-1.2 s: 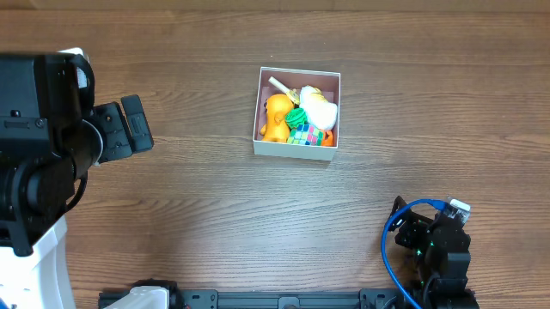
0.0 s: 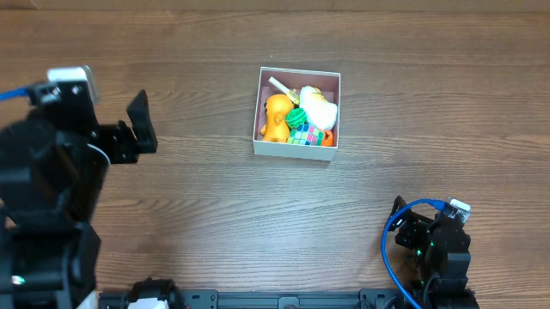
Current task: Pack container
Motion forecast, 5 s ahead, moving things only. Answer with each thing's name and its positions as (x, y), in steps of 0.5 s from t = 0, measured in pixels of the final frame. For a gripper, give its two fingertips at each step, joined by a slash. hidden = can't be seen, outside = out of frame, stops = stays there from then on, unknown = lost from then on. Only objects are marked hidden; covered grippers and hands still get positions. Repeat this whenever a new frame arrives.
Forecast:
left gripper: (50, 91)/(143, 90) (103, 148)/(171, 149) (116, 157)/(178, 160) (130, 167)/(185, 171) (133, 173)/(187, 177) (140, 174)/(192, 179) stops

